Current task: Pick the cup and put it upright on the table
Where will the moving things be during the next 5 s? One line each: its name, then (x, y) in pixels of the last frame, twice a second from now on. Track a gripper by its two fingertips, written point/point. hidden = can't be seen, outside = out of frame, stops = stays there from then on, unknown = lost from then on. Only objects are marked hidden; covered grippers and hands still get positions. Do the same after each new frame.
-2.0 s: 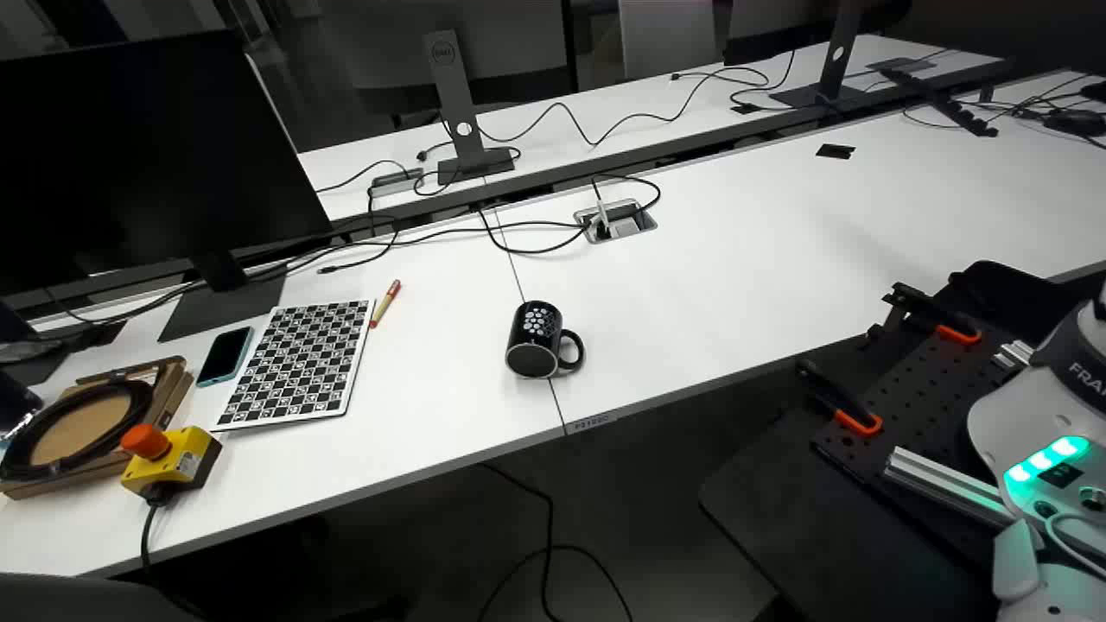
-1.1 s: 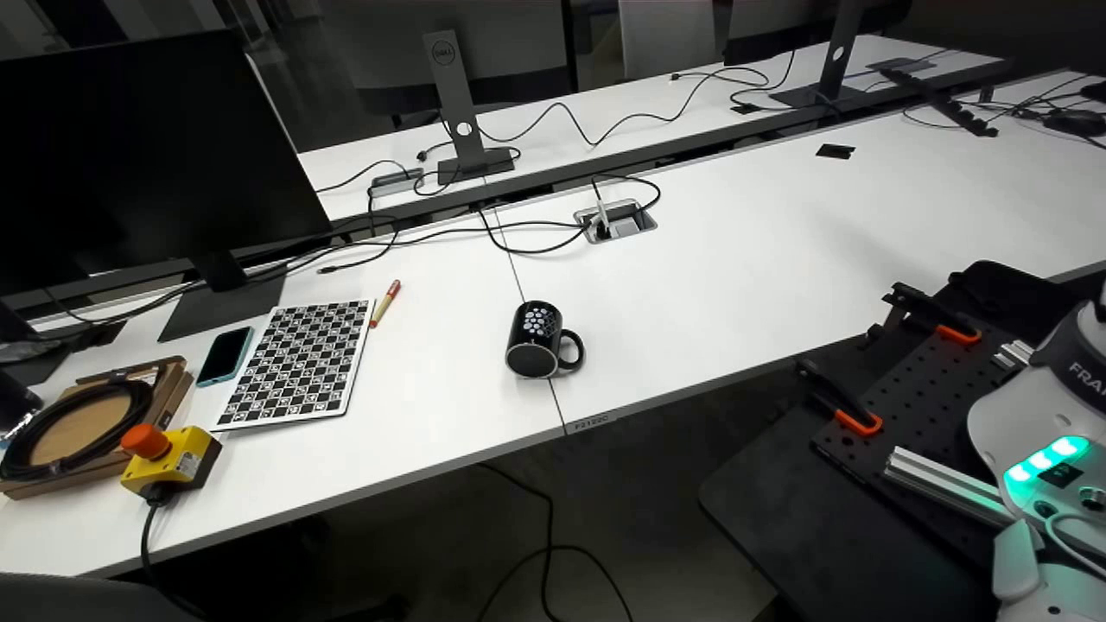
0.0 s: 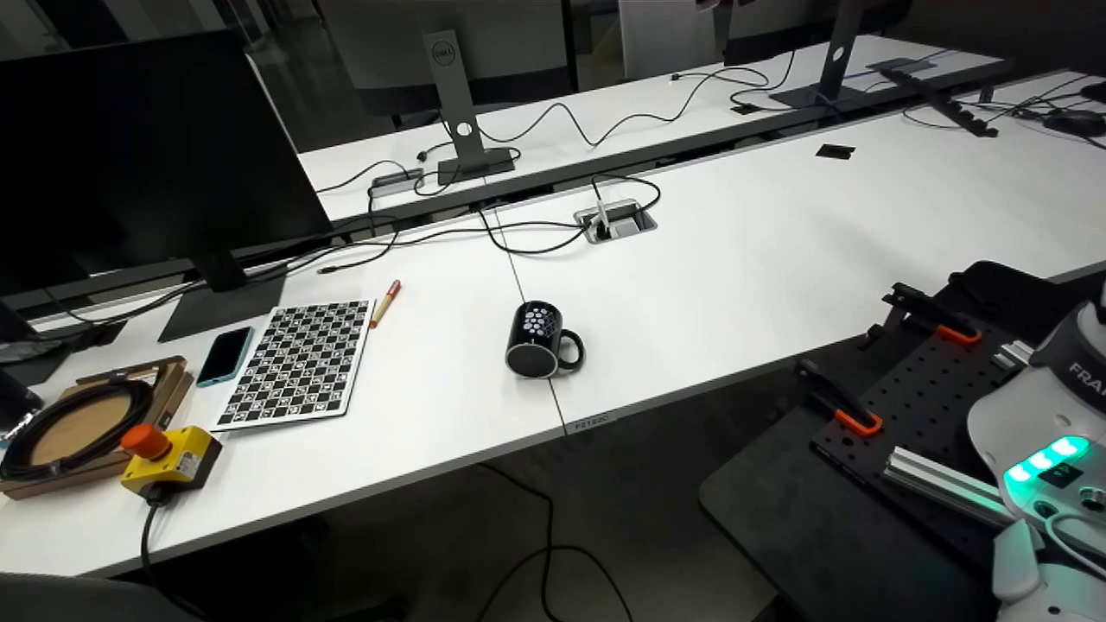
gripper: (750, 4)/(713, 12) (681, 112)/(644, 96) (625, 173)/(585, 166) (601, 191)/(561, 188) (597, 201)/(564, 194) (591, 235)/(569, 222) (567, 247)/(543, 236) (554, 266)/(528, 257) (555, 285)/(527, 278) (554, 291)/(526, 281) (551, 293)/(523, 282)

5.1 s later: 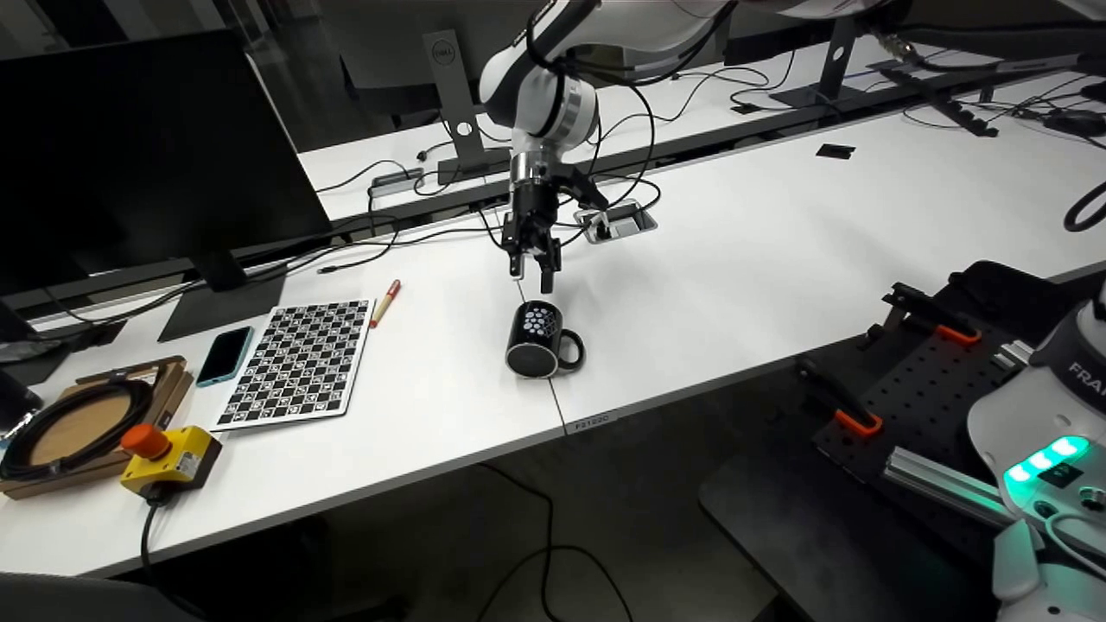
black patterned mug: (539, 340) (539, 340) (539, 340) (539, 340) (539, 341) (537, 344) (534, 347) (532, 347) (531, 334) (530, 322) (532, 306)
gripper: (550, 294)/(522, 283) (550, 299)/(521, 287) (550, 303)/(520, 290) (550, 308)/(519, 294) (549, 313)/(519, 298) (549, 317)/(519, 301) (544, 319)/(524, 308) (535, 318)/(531, 316) (529, 313)/(526, 311) (528, 304)/(525, 302) (524, 282)/(521, 281)

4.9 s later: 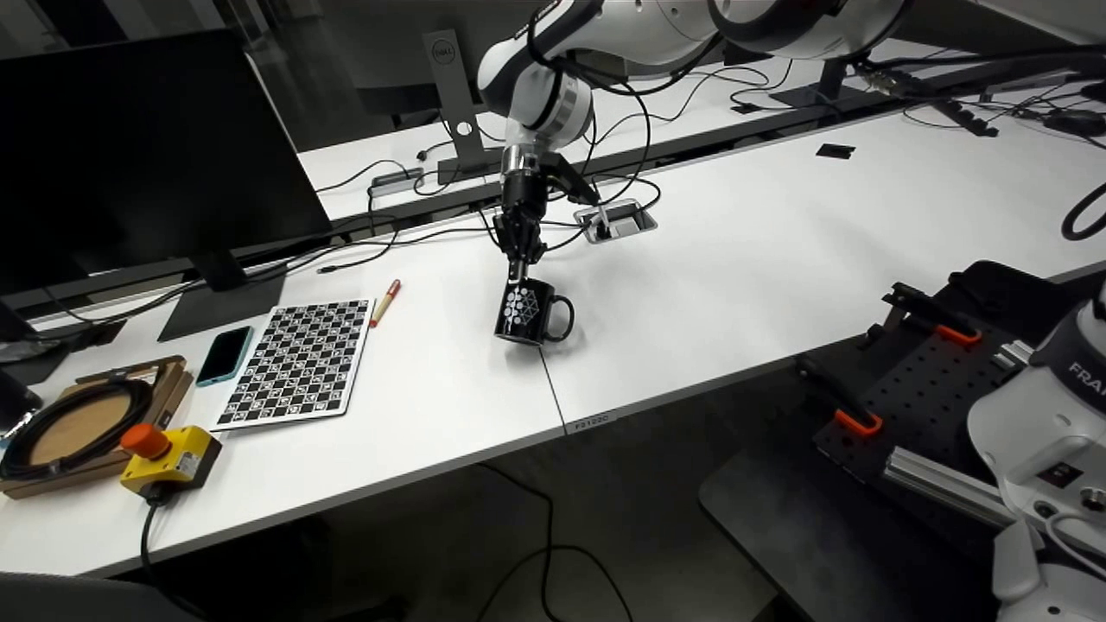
black patterned mug: (529, 313) (540, 289) (551, 269) (568, 258) (589, 254) (601, 257) stops
gripper: (523, 288)/(520, 287) (529, 267)/(526, 266) (540, 248)/(538, 248) (554, 243)/(552, 244) (575, 245)/(573, 247) (587, 248)/(584, 250) (589, 252)/(586, 254) (591, 250)/(569, 264) (589, 223)/(555, 243) (559, 194)/(525, 205) (568, 159)/(536, 157)

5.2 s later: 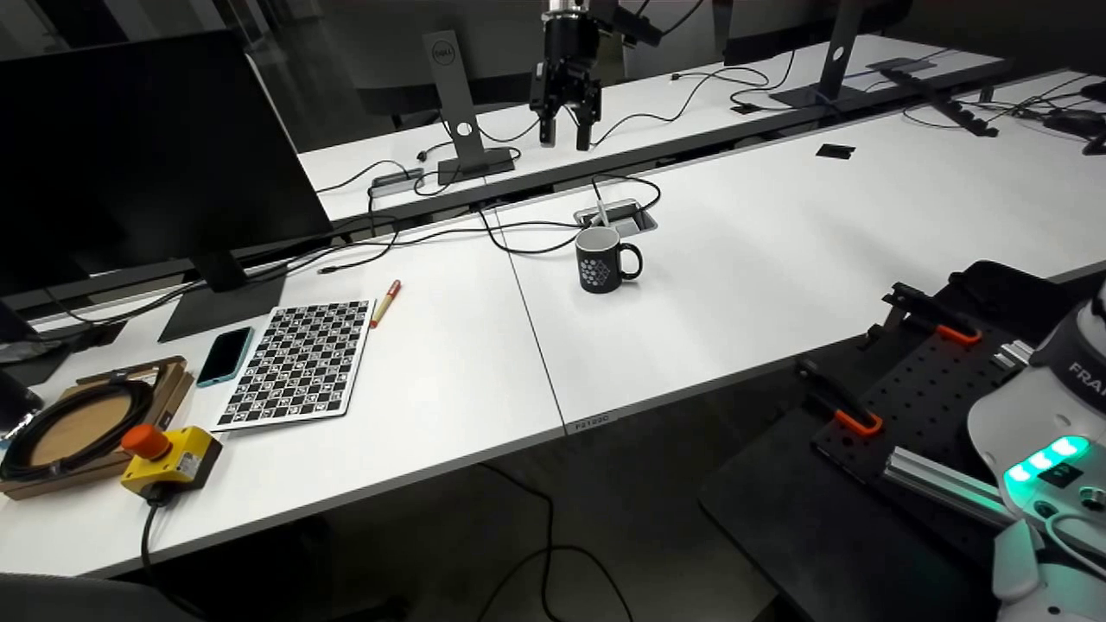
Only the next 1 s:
gripper: (584, 151)/(552, 149) (625, 126)/(590, 129) (658, 119)/(619, 130)

